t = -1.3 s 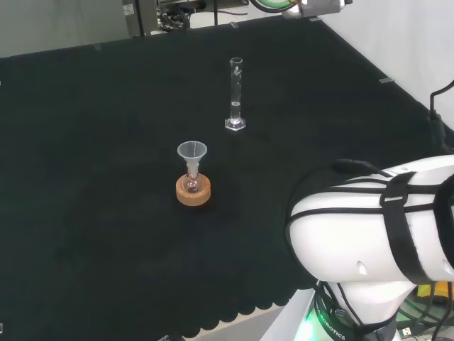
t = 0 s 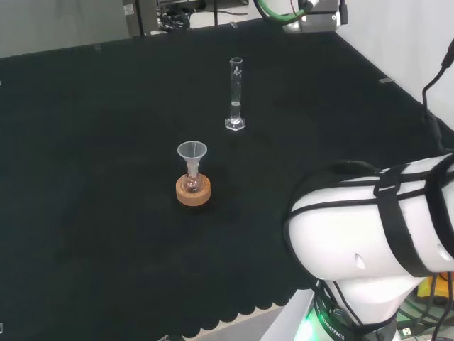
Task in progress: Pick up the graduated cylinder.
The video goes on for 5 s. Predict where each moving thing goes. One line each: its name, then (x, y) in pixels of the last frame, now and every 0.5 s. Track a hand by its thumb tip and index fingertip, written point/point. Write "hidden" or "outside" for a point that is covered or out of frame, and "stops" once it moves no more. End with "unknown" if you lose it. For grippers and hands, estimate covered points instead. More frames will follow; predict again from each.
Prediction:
robot hand: outside (239, 15)/(253, 0) (237, 32)/(249, 7) (235, 43)/(246, 15) (233, 54)/(245, 26) (235, 69)/(244, 39) (238, 78)/(242, 47) (238, 86)/(237, 57) (234, 92)/(231, 63) (230, 96)/(226, 67) (229, 99)/(226, 72)

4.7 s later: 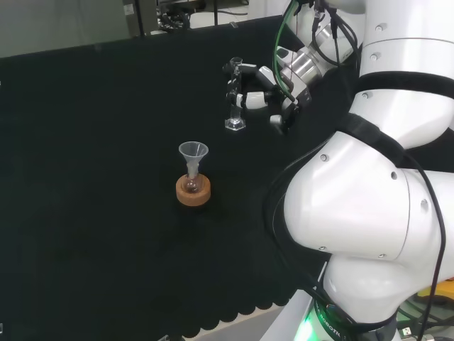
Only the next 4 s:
clear glass graduated cylinder: (236, 95) (236, 95) (236, 95) (236, 95) (237, 95) (239, 95) (241, 92) (245, 83) (249, 78)
robot hand: (228, 97)/(226, 69) (230, 101)/(226, 74) (227, 99)/(223, 75) (228, 97)/(224, 75) (229, 95)/(225, 76) (230, 91)/(230, 78) (230, 88)/(232, 74) (232, 81)/(234, 66) (235, 76)/(236, 61)

